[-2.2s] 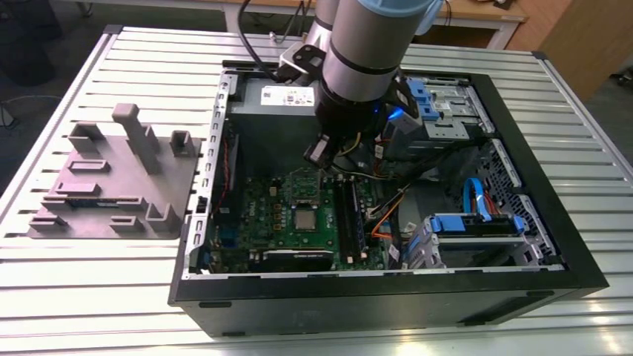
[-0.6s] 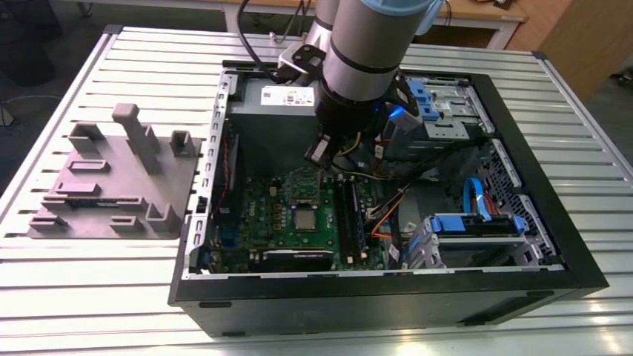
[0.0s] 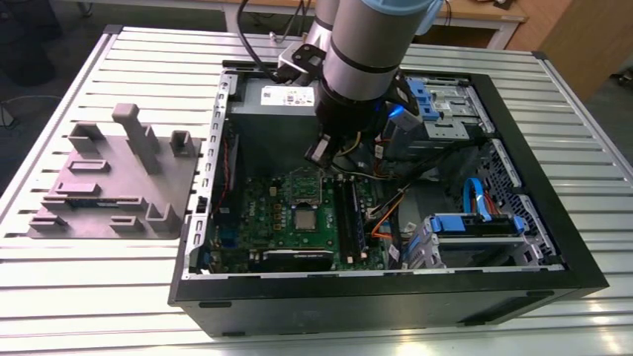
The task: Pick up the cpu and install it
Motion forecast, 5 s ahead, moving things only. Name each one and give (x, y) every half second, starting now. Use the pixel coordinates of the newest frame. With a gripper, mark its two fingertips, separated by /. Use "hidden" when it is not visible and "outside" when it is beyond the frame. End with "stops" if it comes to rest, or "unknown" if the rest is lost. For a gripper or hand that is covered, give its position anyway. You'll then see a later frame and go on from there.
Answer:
gripper: (325, 166)/(325, 166) (325, 168)/(325, 168) (325, 171)/(325, 171) (325, 171)/(325, 171) (325, 172)/(325, 172) (326, 173)/(325, 173) (326, 174)/(326, 174) (326, 175)/(326, 175) stops

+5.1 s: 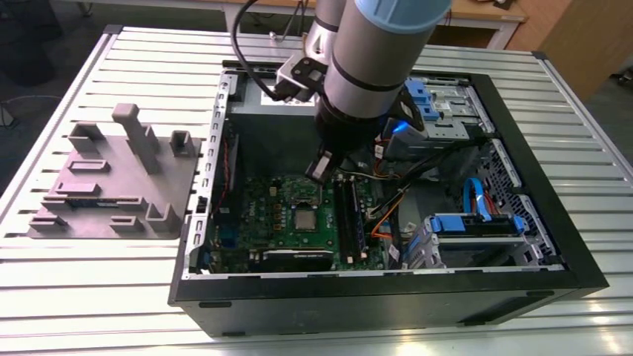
metal CPU socket load plate: (304, 196) (304, 197) (304, 198) (304, 199) (304, 203) (305, 218) stops
gripper: (326, 180)/(326, 180) (326, 181)/(326, 181) (326, 182)/(326, 182) (326, 183)/(326, 184) (326, 185)/(326, 185) (327, 186)/(327, 186) (327, 189)/(327, 189) (327, 194)/(327, 195) stops

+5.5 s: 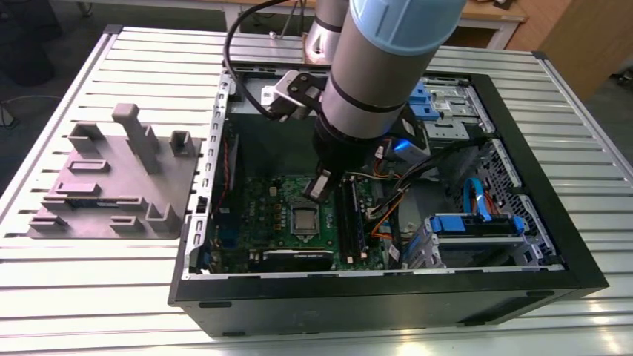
gripper: (325, 195)/(325, 196) (331, 191)/(331, 191) (337, 185)/(337, 185) (338, 178)/(338, 178) (337, 174)/(337, 174) (337, 173)/(337, 173) (334, 173)/(334, 173) (333, 174)/(333, 174) (332, 177)/(332, 177) (332, 181)/(332, 181) (331, 183)/(331, 183)

